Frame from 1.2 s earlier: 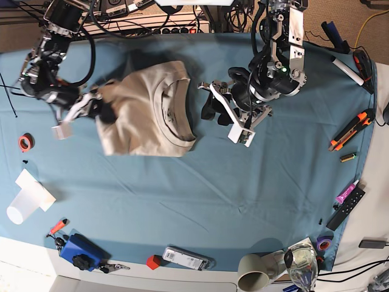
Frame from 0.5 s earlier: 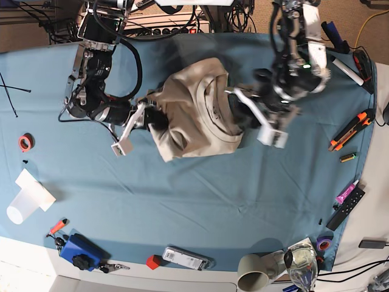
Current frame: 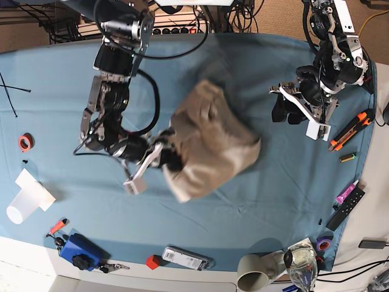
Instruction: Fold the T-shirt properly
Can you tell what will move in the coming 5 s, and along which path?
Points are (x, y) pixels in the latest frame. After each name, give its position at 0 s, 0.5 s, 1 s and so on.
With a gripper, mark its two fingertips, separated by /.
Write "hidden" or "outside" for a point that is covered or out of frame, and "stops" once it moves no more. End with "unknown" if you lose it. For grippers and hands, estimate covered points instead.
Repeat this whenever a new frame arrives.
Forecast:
beige T-shirt: (210, 143) (172, 162) (161, 149) (161, 145) (160, 130) (158, 118) (153, 114) (150, 112) stops
robot's left gripper: (288, 124)/(274, 122) (291, 125)/(277, 122) (290, 125)/(276, 122) (290, 125)/(275, 122) (289, 125)/(275, 122) (289, 121)/(275, 118) (289, 120)/(275, 116) (289, 120)/(275, 117) (288, 110)/(274, 107) (310, 102)/(309, 102) (309, 49)/(308, 49)
robot's right gripper: (179, 160)/(175, 161) (142, 159)/(137, 158) (130, 128)/(124, 128) (131, 120)/(125, 121) (131, 97)/(125, 98) (134, 90)/(124, 92) (125, 88)/(113, 91) (121, 119)/(109, 122) (119, 92)/(108, 95) (86, 65)/(83, 66) (98, 13)/(98, 13)

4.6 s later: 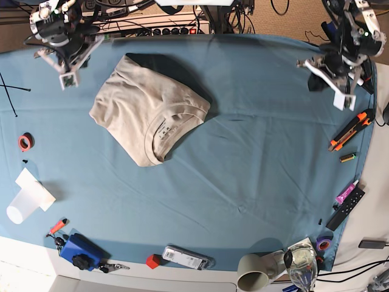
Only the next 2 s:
robot's left gripper: (311, 91)/(310, 91) (309, 41)/(308, 41) (307, 6)/(306, 6) outside outside
robot's right gripper: (87, 57)/(86, 57) (99, 7)/(98, 8) outside outside (136, 1)/(136, 1)

